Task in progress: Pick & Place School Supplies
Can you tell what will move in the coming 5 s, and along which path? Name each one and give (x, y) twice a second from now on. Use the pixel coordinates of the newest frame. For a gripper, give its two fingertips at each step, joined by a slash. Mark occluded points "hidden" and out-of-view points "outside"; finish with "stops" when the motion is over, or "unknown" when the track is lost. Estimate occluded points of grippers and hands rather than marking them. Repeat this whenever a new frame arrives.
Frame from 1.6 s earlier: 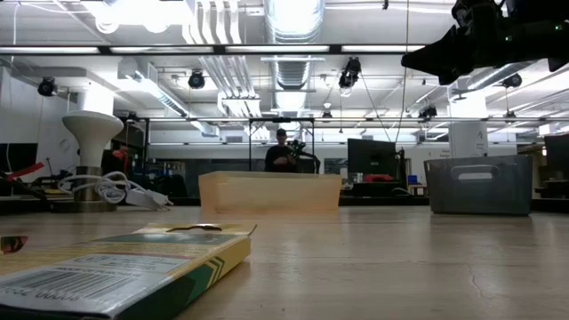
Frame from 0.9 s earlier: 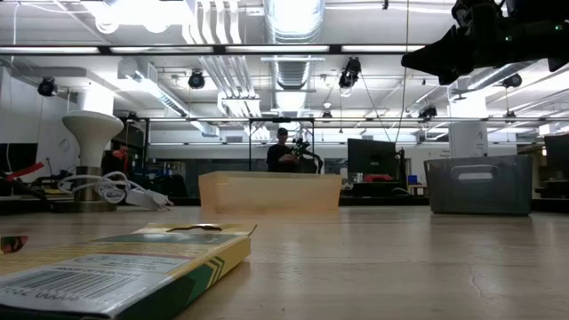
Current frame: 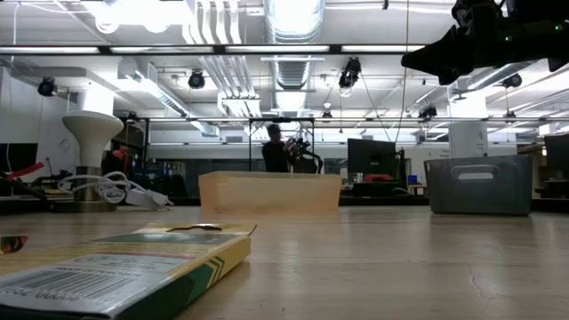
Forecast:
yellow and green crayon box: hidden hidden hidden hidden (90, 113) (130, 99) (167, 98) (202, 91) (239, 72) (274, 52) (279, 69)
robot's left gripper: outside outside outside outside (85, 67)/(85, 67) (122, 39)/(122, 38) (148, 49)/(148, 48) (193, 35)/(194, 35) outside (243, 7)/(243, 6) (252, 20)/(252, 19)

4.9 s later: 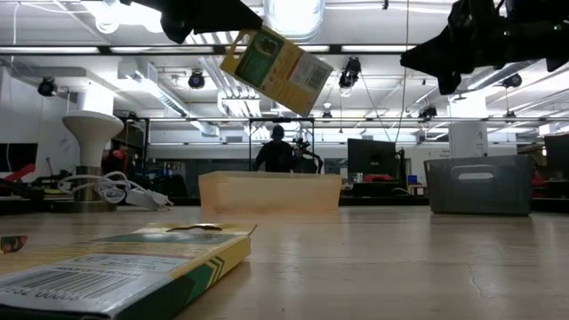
yellow and green crayon box: (278, 69) (280, 68) (292, 43) (293, 41) (293, 38) (282, 43) stops
robot's left gripper: (251, 19)/(251, 19) (252, 20)/(252, 20) (259, 1)/(259, 1) outside outside outside (259, 1)/(259, 0) (256, 9)/(256, 9) stops
robot's right gripper: (401, 57)/(401, 62) (388, 69)/(386, 79) (391, 44)/(381, 57) (375, 49)/(368, 57) (350, 53)/(347, 61) (309, 63)/(308, 70) (307, 61)/(307, 68) (310, 33)/(306, 44) (309, 41)/(307, 54) (309, 48)/(308, 66) (307, 52)/(309, 74)

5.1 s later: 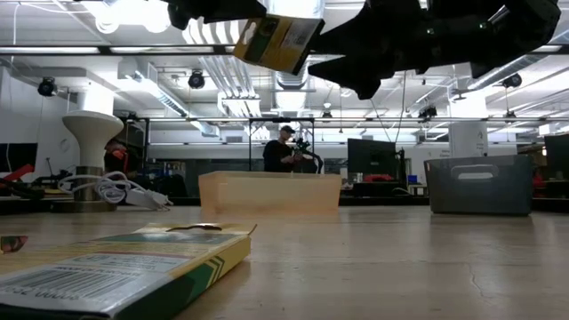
yellow and green crayon box: (279, 43) (264, 56) (263, 46) (263, 49) (264, 50) (264, 49) (265, 47) stops
robot's left gripper: (255, 8)/(255, 8) (242, 15)/(243, 15) (239, 8)/(239, 8) (239, 8)/(239, 8) (239, 8)/(239, 8) (240, 7)/(240, 7) (245, 3)/(245, 3) stops
robot's right gripper: (308, 47)/(308, 71) (310, 42)/(308, 67) (308, 74)/(316, 90) (310, 79)/(317, 94) (310, 77)/(317, 92) (307, 50)/(311, 71) (302, 35)/(306, 56) (302, 36)/(306, 55) (303, 40)/(305, 52) (303, 41)/(303, 42) (303, 40)/(303, 42)

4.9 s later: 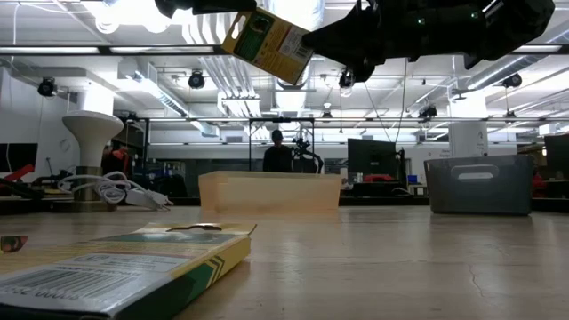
robot's left gripper: (245, 3)/(245, 3) (245, 3)/(245, 3) (245, 3)/(246, 3) (244, 3)/(247, 2) (247, 2)/(249, 1) outside outside (245, 7)/(248, 6) (241, 8)/(244, 8) (223, 10)/(227, 11) (202, 5)/(206, 6)

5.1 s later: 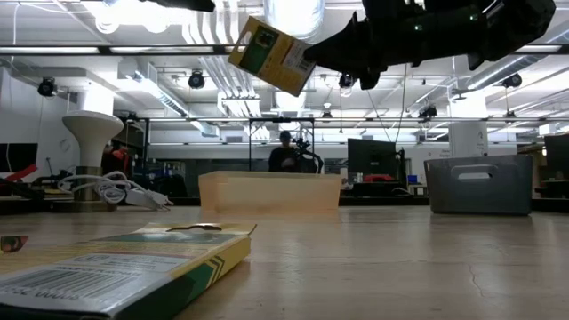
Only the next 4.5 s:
yellow and green crayon box: (273, 56) (294, 52) (349, 75) (395, 103) (432, 127) (455, 143) (478, 159) (487, 170) (485, 178) (485, 184)
robot's left gripper: (201, 3)/(205, 4) (200, 12)/(204, 14) (208, 15)/(211, 16) (209, 29)/(212, 31) (215, 36)/(218, 38) (217, 40)/(220, 42) stops
robot's right gripper: (305, 54)/(306, 56) (323, 50)/(324, 52) (373, 65)/(374, 67) (415, 85)/(417, 87) (456, 113)/(458, 115) (485, 105)/(488, 106) (505, 129)/(508, 129) (501, 154)/(504, 154) (492, 162)/(502, 160) (490, 163)/(505, 160)

